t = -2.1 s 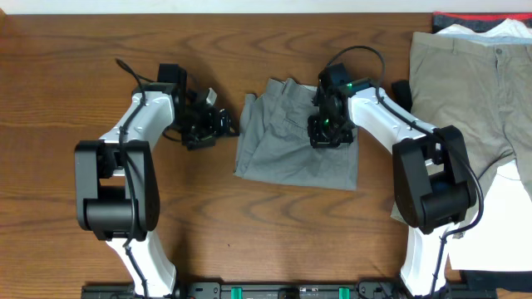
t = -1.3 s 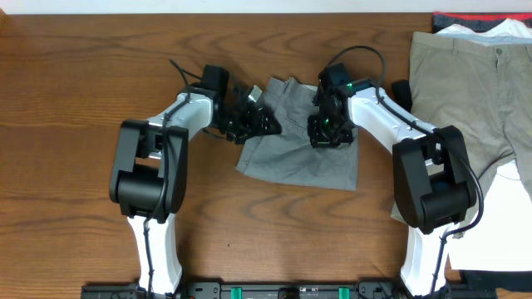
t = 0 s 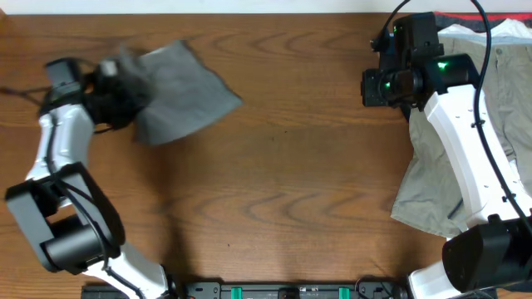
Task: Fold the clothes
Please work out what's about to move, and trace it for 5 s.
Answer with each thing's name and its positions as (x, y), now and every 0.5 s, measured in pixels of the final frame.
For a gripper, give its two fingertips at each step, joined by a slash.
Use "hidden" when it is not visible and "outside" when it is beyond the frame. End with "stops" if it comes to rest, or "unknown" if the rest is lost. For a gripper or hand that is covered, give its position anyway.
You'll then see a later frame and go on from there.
folded dark gray shorts: (174, 94) (130, 117) (115, 117) (99, 122) (98, 123) (99, 122) (101, 118) (103, 113) (106, 118) (111, 125) (115, 132)
robot's left gripper: (143, 97)/(144, 97) (112, 148)/(112, 147) (96, 151)/(96, 150) (85, 160)/(80, 134) (78, 183)/(87, 143) (52, 137)/(52, 137) (106, 146)/(106, 146) (126, 129)/(127, 128) (132, 138)/(133, 137) (89, 117)/(118, 104) (65, 180)/(121, 158)
robot's right gripper: (364, 91)/(368, 91) (364, 93)/(367, 93) (363, 99)/(366, 99) (361, 100)/(364, 100) (355, 101)/(360, 101) (346, 108)/(352, 108) (342, 108)/(349, 108) (341, 106)/(348, 106) (341, 106)/(348, 106) (331, 81)/(347, 78) (377, 125)/(432, 108)

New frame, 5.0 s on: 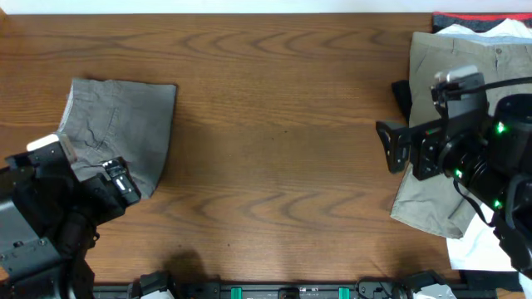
robot's left gripper: (65, 180)/(121, 158) (64, 179)/(119, 157) (64, 179)/(120, 157) (64, 180)/(120, 158) (63, 180)/(119, 158) (63, 180)/(119, 158) (63, 180)/(119, 158) (70, 156)/(130, 142) (124, 138)/(178, 138) (148, 174)/(194, 177) (155, 170)/(199, 173)
robot's right gripper: (377, 125)/(432, 108) (376, 133)/(430, 116) (382, 104)/(441, 87) (387, 162)/(436, 155) (379, 175)/(423, 169) (377, 171)/(421, 165) stops

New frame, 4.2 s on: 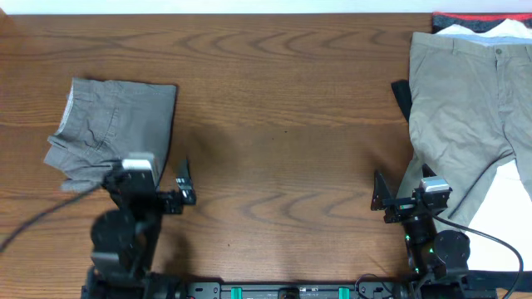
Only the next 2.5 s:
robot's left gripper: (136, 156)/(187, 158) (150, 171)/(197, 175) stops

